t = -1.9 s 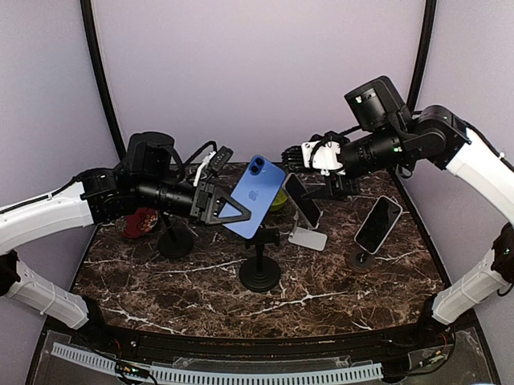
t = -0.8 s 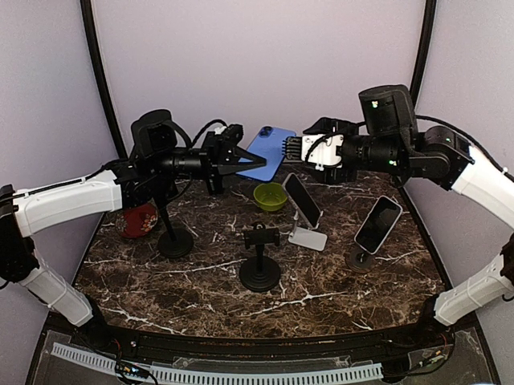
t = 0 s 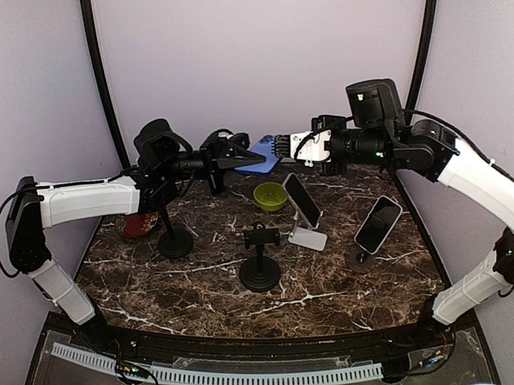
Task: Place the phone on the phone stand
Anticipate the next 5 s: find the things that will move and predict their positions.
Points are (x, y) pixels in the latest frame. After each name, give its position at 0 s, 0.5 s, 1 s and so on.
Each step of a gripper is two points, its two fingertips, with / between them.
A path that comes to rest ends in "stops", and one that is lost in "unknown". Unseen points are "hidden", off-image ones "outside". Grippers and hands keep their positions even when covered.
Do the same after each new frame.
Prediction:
blue smartphone: (260, 155) (309, 238) (331, 240) (333, 239) (333, 239) (333, 239) (333, 239) (333, 238) (338, 226) (343, 186) (346, 146)
robot's left gripper: (265, 168)/(264, 162) (269, 190)/(262, 146) (256, 144)/(270, 124) (215, 163)/(244, 167) (195, 156)/(225, 161) (192, 162)/(222, 167) (191, 165)/(221, 170) (191, 166)/(221, 172) (192, 169)/(222, 175) (195, 167)/(224, 171) (230, 162)/(255, 164)
robot's right gripper: (294, 146)/(294, 145) (287, 154)/(287, 154) (318, 197)/(321, 174) (330, 253)/(336, 226) (331, 229)/(346, 208) (325, 231)/(341, 213) (324, 245)/(340, 228) (326, 247)/(340, 233) (330, 235)/(345, 225) (335, 190)/(351, 184) (338, 150)/(353, 145)

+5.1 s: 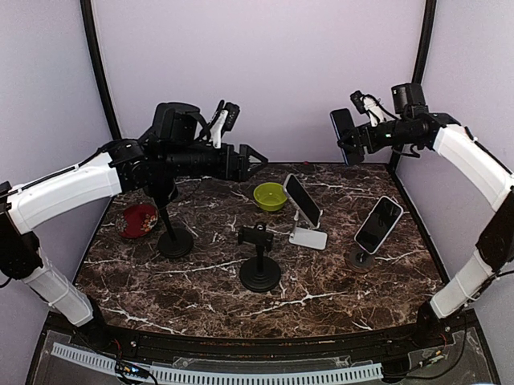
blue smartphone: (347, 137) (316, 153) (309, 156) (309, 157) (305, 156) (275, 145) (222, 135) (208, 171) (216, 196) (229, 218) (235, 200)
robot's left gripper: (243, 159)/(267, 163) (275, 148)/(295, 148) (291, 152)/(305, 150) (305, 150)/(309, 149) (307, 150)/(309, 150) (266, 131)/(268, 131) (211, 129)/(213, 130) (205, 161)/(206, 162) (213, 185)/(213, 186) (227, 204)/(227, 206) (233, 181)/(233, 183)
robot's right gripper: (338, 143)/(353, 137) (312, 163)/(325, 149) (305, 169)/(318, 151) (305, 171)/(319, 152) (305, 171)/(320, 150) (307, 179)/(313, 154) (282, 232)/(284, 211) (266, 250)/(269, 233) (271, 246)/(271, 238) (282, 250)/(278, 230) (274, 219)/(267, 199)

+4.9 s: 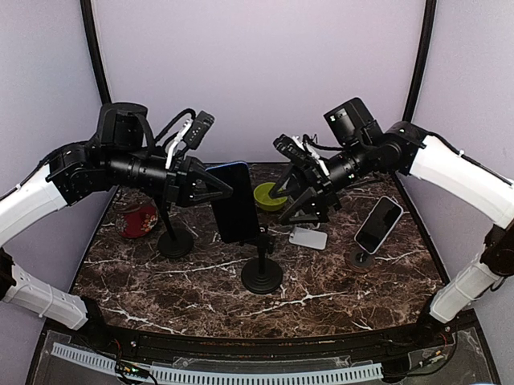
blue smartphone: (234, 202) (238, 196) (242, 190) (243, 188) (226, 183) (220, 182) (229, 199) (248, 223) (276, 234) (279, 234) (269, 236)
robot's left gripper: (230, 189)/(230, 191) (240, 169)/(240, 171) (246, 175)/(248, 180) (247, 179)/(247, 181) (226, 175)/(227, 177) (222, 175)/(222, 177) (233, 192)/(233, 194) (251, 219)/(251, 221) (283, 231)/(282, 233) (283, 228)/(282, 230) (273, 227)/(272, 229)
robot's right gripper: (281, 221)/(272, 196) (264, 211)/(262, 207) (264, 214)/(264, 212) (266, 223)/(263, 207) (269, 253)/(271, 232) (269, 245)/(271, 235) (274, 243)/(274, 237) (272, 246)/(271, 240) (273, 247)/(271, 241) stops

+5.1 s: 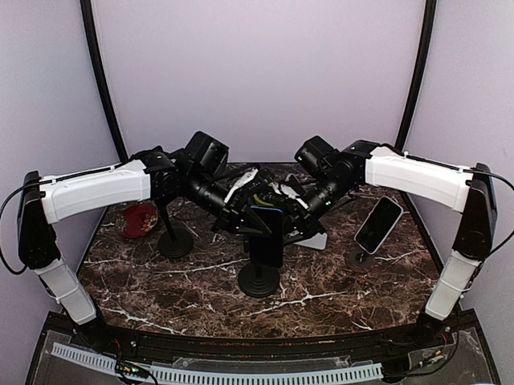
blue smartphone: (267, 237) (264, 239) (257, 241) (256, 240) (255, 239) (257, 239) (260, 238) (263, 237) (262, 237) stops
robot's left gripper: (270, 230)/(269, 232) (270, 231)/(269, 233) (259, 233)/(259, 236) (257, 234)/(257, 236) (256, 234)/(256, 236) (251, 239)/(251, 241) (253, 233)/(253, 235) (264, 231)/(265, 233) (264, 232)/(265, 234) (266, 234)/(267, 235) (255, 218)/(267, 242)
robot's right gripper: (276, 248)/(273, 242) (277, 248)/(274, 242) (274, 250)/(271, 243) (271, 246)/(269, 239) (271, 243)/(270, 236) (272, 243)/(271, 236) (278, 245)/(275, 238) (282, 246)/(280, 240) (287, 255)/(279, 237) (301, 239)/(296, 219) (307, 219)/(306, 196)

